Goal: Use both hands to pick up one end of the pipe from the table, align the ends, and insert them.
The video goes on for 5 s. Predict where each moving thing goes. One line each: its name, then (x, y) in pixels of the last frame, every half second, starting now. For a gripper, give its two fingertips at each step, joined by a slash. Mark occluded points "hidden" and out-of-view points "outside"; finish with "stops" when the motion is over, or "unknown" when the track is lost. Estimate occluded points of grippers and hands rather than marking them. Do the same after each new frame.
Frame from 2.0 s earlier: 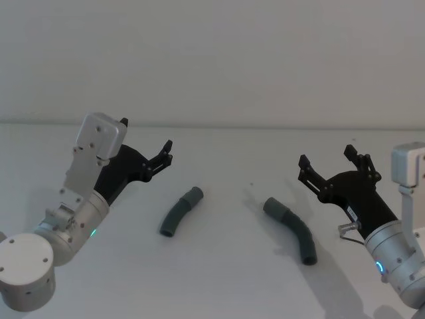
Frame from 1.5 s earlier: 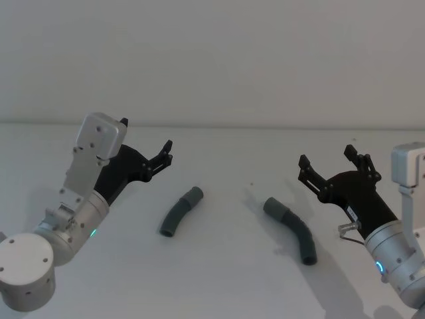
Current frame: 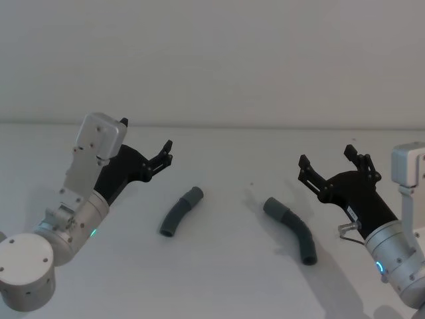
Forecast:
robot's left gripper: (128, 121)/(169, 144) (135, 131)/(175, 155) (149, 155)/(185, 181) (153, 169)/(187, 196) (156, 174)/(189, 202) (160, 178)/(192, 205) (166, 178)/(197, 205) (169, 182)/(199, 208) (170, 184)/(200, 210) (174, 187)/(198, 208) (180, 193)/(191, 202)

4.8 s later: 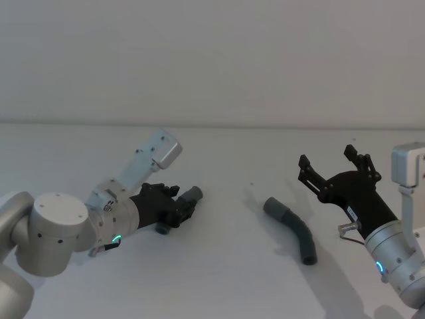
robot's left gripper: (178, 191)/(193, 204) (181, 193)/(190, 202) (178, 191)/(194, 205) (171, 185)/(201, 210) (172, 185)/(202, 211) (175, 185)/(205, 211) (176, 186)/(206, 211) (176, 188)/(205, 213) (181, 193)/(201, 210) (185, 197)/(195, 206) (185, 197)/(196, 206)

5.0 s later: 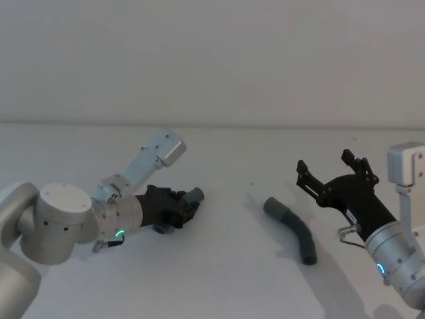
gray corrugated pipe: (294, 227) (294, 227) (294, 227) (294, 227) (294, 227) (294, 227) (293, 227) (292, 228) (292, 228) (291, 215) (291, 202)
robot's right gripper: (301, 162)/(345, 151) (295, 187)/(336, 174) (290, 211)/(329, 198) (284, 222)/(323, 209) (281, 226)/(319, 213) (279, 226)/(317, 215) (277, 228)/(315, 217) (277, 226)/(310, 217) (285, 223)/(301, 219) (291, 222)/(297, 220) (290, 207)/(296, 205)

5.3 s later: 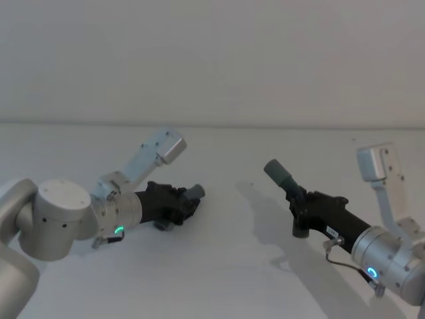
gray pipe with white connector: (181, 203) (178, 183) (180, 175) (186, 181) (192, 190) (199, 199) (201, 202) (203, 205) (201, 208) (197, 210) (199, 211)
gray corrugated pipe: (291, 195) (292, 188) (298, 195) (302, 207) (305, 220) (309, 234) (306, 235) (304, 236) (302, 237) (301, 239) (298, 239)
robot's left gripper: (186, 193)/(196, 202) (185, 171)/(194, 182) (188, 165)/(195, 177) (200, 176)/(205, 190) (205, 185)/(209, 200) (212, 191)/(215, 206) (217, 196)/(220, 211) (219, 198)/(221, 213) (213, 203)/(215, 217) (210, 205)/(211, 219) (213, 207)/(214, 221)
robot's right gripper: (291, 189)/(296, 188) (291, 181)/(295, 178) (294, 190)/(298, 186) (301, 202)/(304, 198) (305, 219)/(308, 214) (305, 229)/(307, 224) (300, 232)/(302, 228) (297, 234)/(299, 229) (298, 232)/(300, 227) (297, 236)/(299, 231) (293, 234)/(295, 229)

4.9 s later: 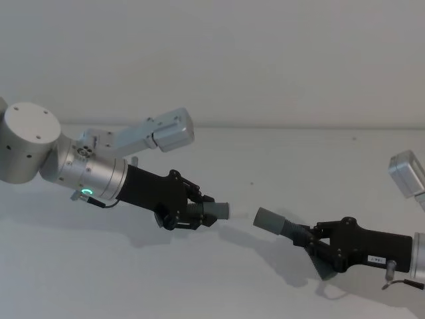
gray pipe with white connector: (199, 211) (199, 213) (197, 215) (197, 215) (198, 216) (199, 217) (200, 218) (199, 218) (200, 219) (200, 220) (201, 224)
gray corrugated pipe: (299, 239) (294, 239) (292, 240) (289, 244) (287, 246) (285, 245) (284, 245) (284, 247) (286, 248) stops
robot's left gripper: (212, 206)/(213, 221) (213, 209)/(214, 224) (210, 210)/(211, 225) (210, 211)/(211, 225) (212, 211)/(213, 226) (213, 214)/(215, 228) (213, 214)/(215, 229) (212, 214)/(214, 229) (213, 214)/(215, 229) (214, 217)/(215, 231) (216, 222)/(217, 236)
robot's right gripper: (294, 234)/(296, 229) (289, 234)/(292, 230) (287, 235)/(289, 231) (283, 239)/(286, 234) (281, 242)/(284, 237) (279, 241)/(282, 237) (278, 240)/(280, 236) (279, 243)/(281, 239) stops

